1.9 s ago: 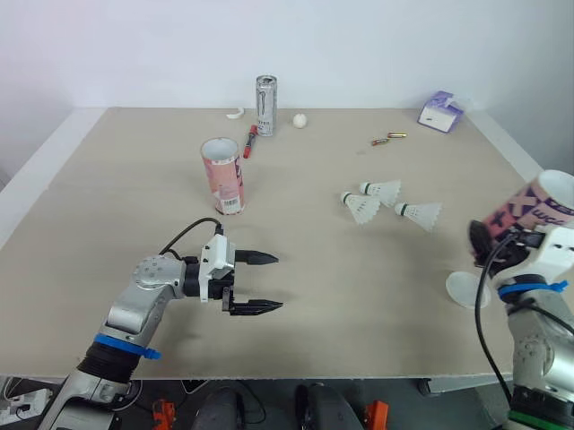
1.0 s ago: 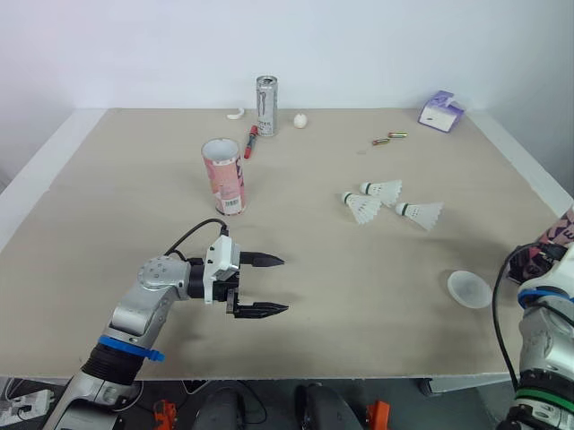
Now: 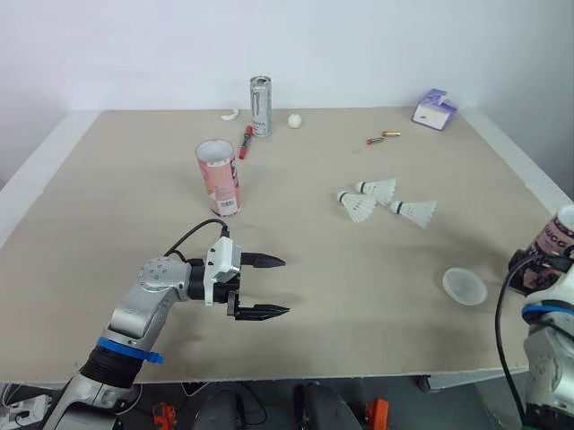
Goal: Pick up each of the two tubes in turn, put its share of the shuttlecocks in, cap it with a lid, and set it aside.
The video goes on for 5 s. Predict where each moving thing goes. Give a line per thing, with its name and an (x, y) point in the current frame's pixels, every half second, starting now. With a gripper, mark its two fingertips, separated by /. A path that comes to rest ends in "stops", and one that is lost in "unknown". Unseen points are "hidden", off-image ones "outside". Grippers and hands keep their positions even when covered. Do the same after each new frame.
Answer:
pink tube with navy label: (552, 247) (554, 259) stops
pink tube with barcode: (222, 177) (222, 177) (222, 177) (222, 177) (222, 177) (222, 177) (222, 177) (222, 177) (224, 175) (228, 171) (238, 180)
left gripper: (286, 263)/(291, 309) (289, 264)/(292, 310) (285, 259)/(290, 303) (258, 241)/(272, 275) (216, 220)/(243, 240) (194, 207)/(228, 220) (202, 198)/(235, 210) (208, 192)/(241, 205) (212, 188)/(245, 200) (214, 185)/(247, 197) (224, 193)/(252, 207)
right gripper: (515, 252)/(552, 253) (515, 266)/(554, 261) (471, 261)/(515, 252) (374, 257)/(404, 233) (318, 256)/(330, 217) (309, 242)/(320, 205) (308, 238)/(321, 203) (310, 236)/(323, 201) (311, 236)/(324, 201) (311, 238)/(324, 202) (313, 243)/(327, 207)

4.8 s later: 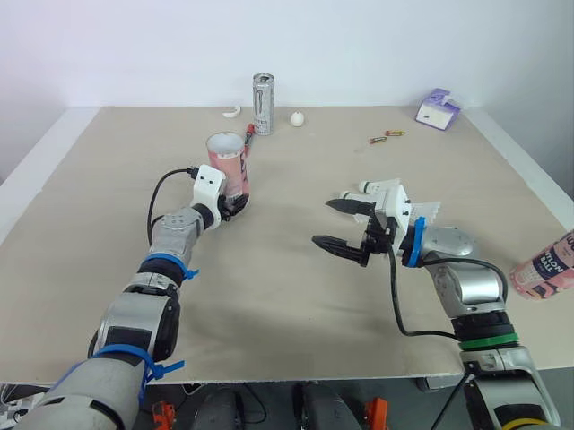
pink tube with barcode: (230, 169) (250, 197) (271, 225) (283, 243) (283, 249) stops
white shuttlecock: (360, 206) (360, 206) (360, 206) (360, 206) (360, 206) (360, 206) (354, 201) (363, 178) (358, 172) (316, 217) (295, 238)
left gripper: (216, 184)/(248, 194) (236, 207)/(258, 226) (255, 230)/(268, 257) (267, 245)/(273, 278) (262, 252)/(268, 285) (261, 254)/(266, 287) (261, 254)/(267, 287) stops
right gripper: (311, 238)/(325, 202) (315, 250)/(329, 213) (319, 262)/(334, 223) (335, 245)/(358, 219) (339, 215)/(371, 200) (327, 206)/(365, 195) (339, 205)/(348, 202) (348, 188)/(354, 185) (346, 189)/(351, 184) (317, 234)/(319, 220) (322, 236)/(321, 204)

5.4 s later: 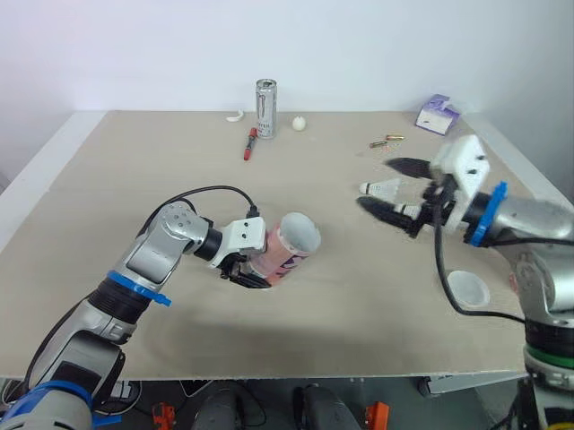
white shuttlecock: (418, 213) (418, 213) (418, 213) (418, 213) (414, 211) (412, 163) (352, 190) (310, 225) (289, 244) stops
right gripper: (356, 200)/(385, 162) (401, 208)/(435, 194) (409, 215)/(443, 211) (394, 218)/(428, 212) (401, 214)/(409, 211) (398, 175)/(405, 170) (345, 211)/(351, 207) (319, 237)/(316, 216) (324, 243)/(323, 191) (369, 188)/(401, 169) (379, 184)/(410, 178)

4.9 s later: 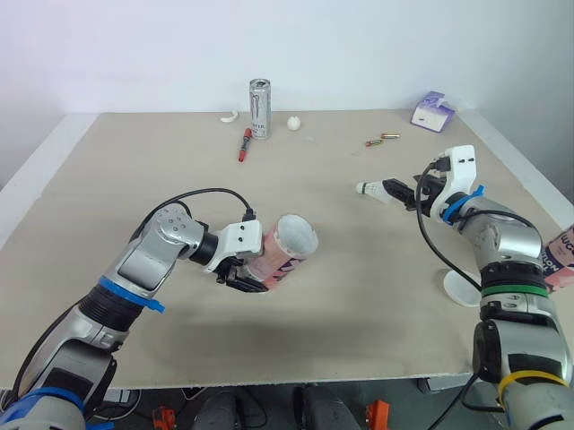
white shuttlecock: (378, 190) (378, 190) (375, 189) (367, 184) (360, 178) (358, 195) (351, 190) (326, 202) (296, 234) (295, 239) (296, 242)
right gripper: (382, 182)/(413, 176) (367, 192)/(397, 185) (357, 195)/(388, 188) (361, 189)/(370, 186) (358, 184)/(364, 181) (359, 204)/(364, 201) (359, 208)/(367, 201) (338, 222)/(346, 214) (314, 240)/(314, 215) (324, 222)/(327, 186) (307, 228)/(309, 209)

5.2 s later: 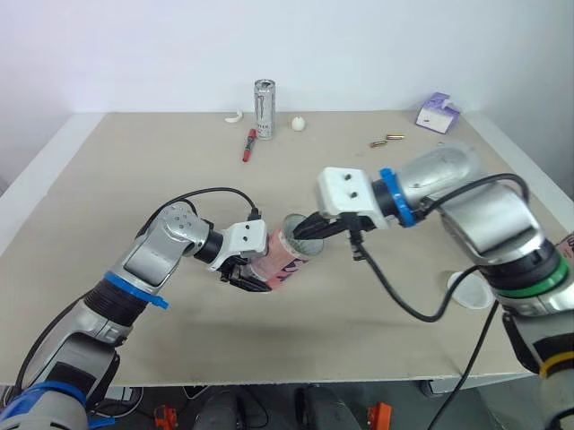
pink tube with barcode: (286, 252) (285, 252) (286, 252) (292, 255) (298, 257) (303, 260) stops
translucent round lid: (466, 288) (466, 288) (466, 288) (471, 290) (475, 293) (479, 295) (479, 295) (479, 295) (479, 295) (477, 293) (458, 274)
left gripper: (265, 255)/(273, 289) (265, 255)/(273, 289) (267, 256)/(274, 290) (282, 259)/(289, 292) (297, 261)/(303, 293) (309, 264)/(313, 295) stops
right gripper: (294, 237)/(293, 232) (276, 254)/(274, 250) (287, 244)/(283, 236) (336, 256)/(339, 240) (386, 267)/(395, 244) (431, 280)/(446, 251) (457, 294)/(474, 264) (458, 300)/(473, 269) (450, 316)/(464, 285) (449, 313)/(464, 288) (445, 290)/(452, 283)

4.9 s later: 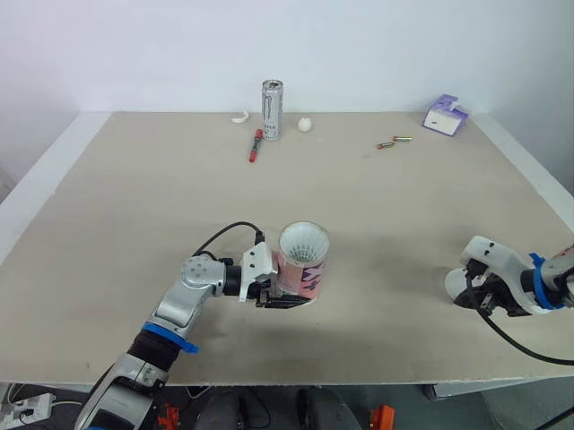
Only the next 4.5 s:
translucent round lid: (467, 287) (419, 222) (380, 203) (347, 215) (315, 228) (313, 225) (311, 228) (310, 231) stops
right gripper: (453, 302)/(460, 295) (415, 244)/(418, 236) (384, 227)/(384, 220) (359, 239)/(357, 231) (333, 250)/(329, 243) (330, 247)/(326, 241) (328, 249)/(324, 242) (325, 252)/(314, 235) (307, 211)/(306, 202) (295, 229)/(296, 223)

